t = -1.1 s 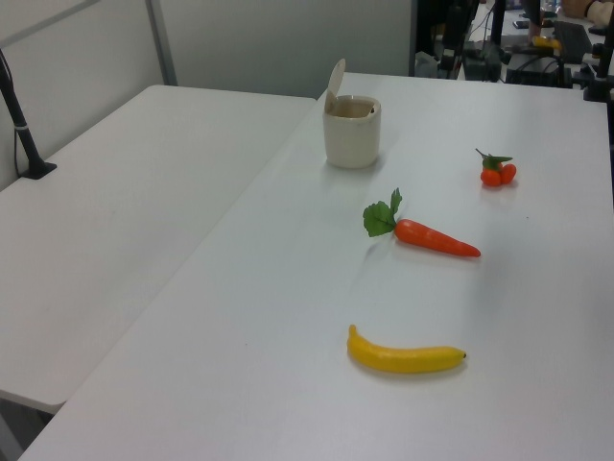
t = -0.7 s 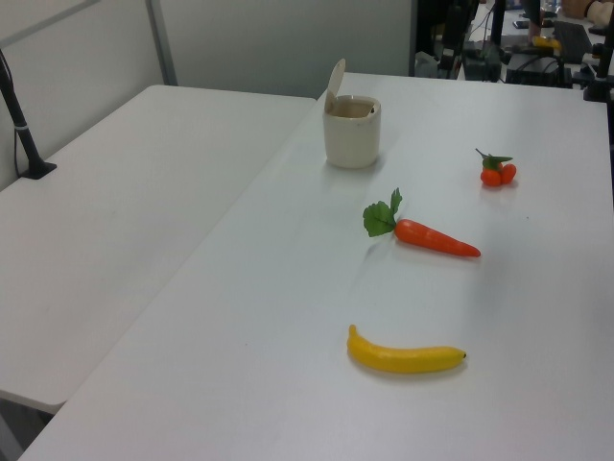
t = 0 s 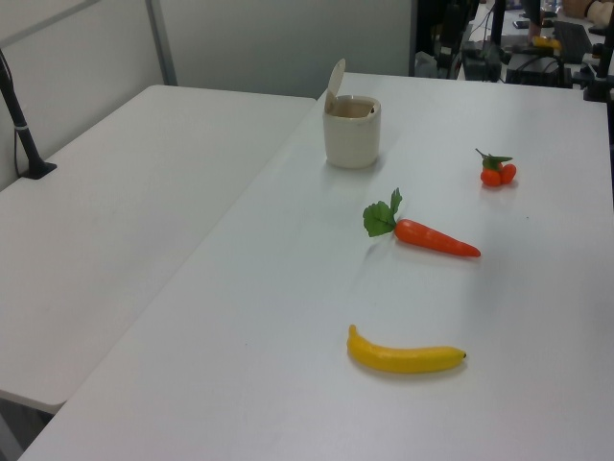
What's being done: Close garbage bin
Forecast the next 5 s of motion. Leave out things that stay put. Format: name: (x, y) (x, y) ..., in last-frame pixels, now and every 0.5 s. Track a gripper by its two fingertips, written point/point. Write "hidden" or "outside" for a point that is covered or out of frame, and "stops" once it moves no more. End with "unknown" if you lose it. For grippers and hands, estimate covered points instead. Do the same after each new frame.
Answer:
gripper: (451, 53)/(442, 67) (441, 58)/(435, 67) (432, 65)/(432, 66) (429, 74)/(428, 74) (394, 70)/(394, 70) (362, 50)/(362, 50) (341, 31)/(341, 31) (328, 43)/(328, 43) (328, 54)/(328, 54) (331, 57)/(331, 57) (343, 66)/(342, 66)

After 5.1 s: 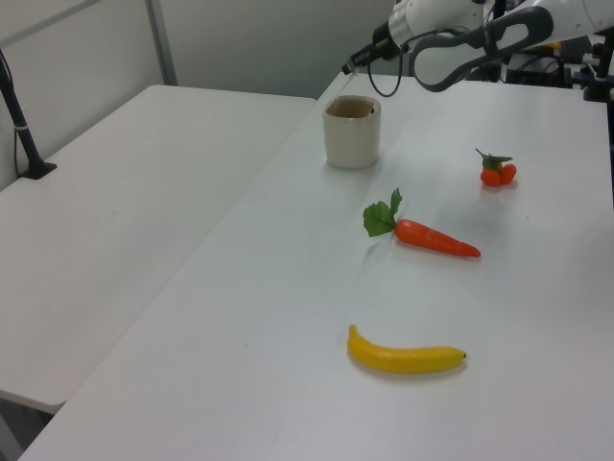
cream garbage bin lid: (342, 90) (346, 99) (350, 106) stops
gripper: (345, 70)/(345, 70) (360, 84)/(360, 84) (368, 104)/(368, 104) (368, 105)/(368, 106) (370, 93)/(370, 93) (391, 81)/(390, 81) (435, 67)/(429, 72) (472, 38)/(457, 48) (474, 49)/(461, 61) (468, 63)/(457, 76) (462, 66)/(453, 80)

